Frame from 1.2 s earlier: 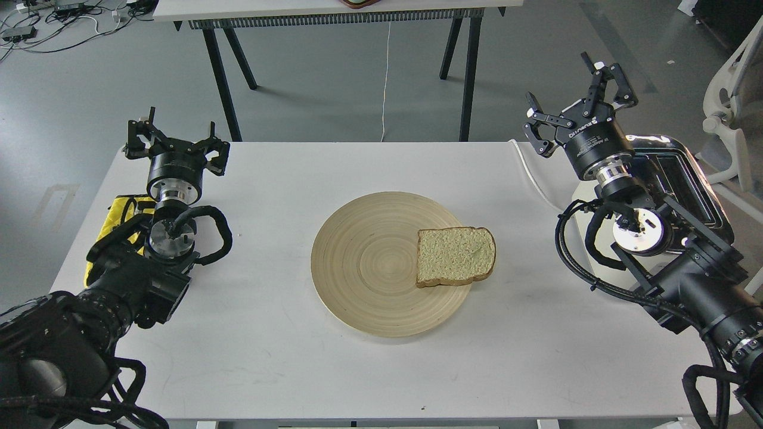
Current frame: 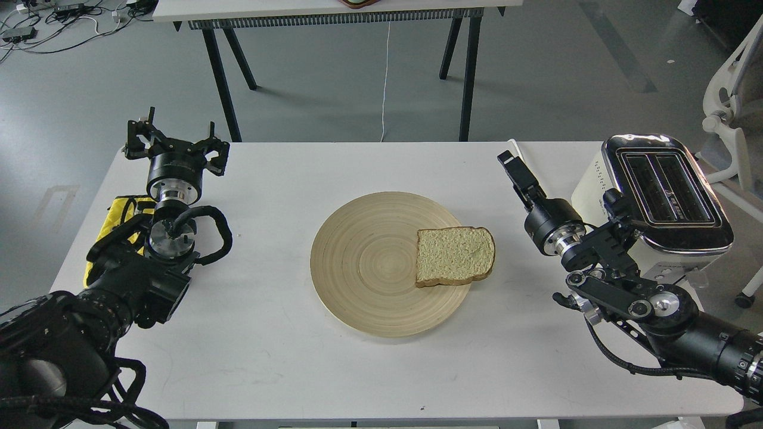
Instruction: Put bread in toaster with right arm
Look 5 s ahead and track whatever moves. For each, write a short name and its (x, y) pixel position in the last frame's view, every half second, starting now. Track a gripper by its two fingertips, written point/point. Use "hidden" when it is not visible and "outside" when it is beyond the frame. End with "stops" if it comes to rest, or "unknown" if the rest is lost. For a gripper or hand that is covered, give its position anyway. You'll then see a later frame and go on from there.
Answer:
slice of bread: (455, 256) (455, 256) (483, 221) (535, 155) (587, 88) (705, 108) (725, 151) (711, 163) (695, 171) (676, 176) (646, 181)
robot's right gripper: (506, 157)/(521, 184) (493, 214)/(511, 239) (482, 230)/(489, 239) (489, 233)/(489, 234) (605, 81)/(605, 81) outside outside outside (745, 136)/(746, 136) (691, 142)/(725, 161) (687, 84)/(713, 110)

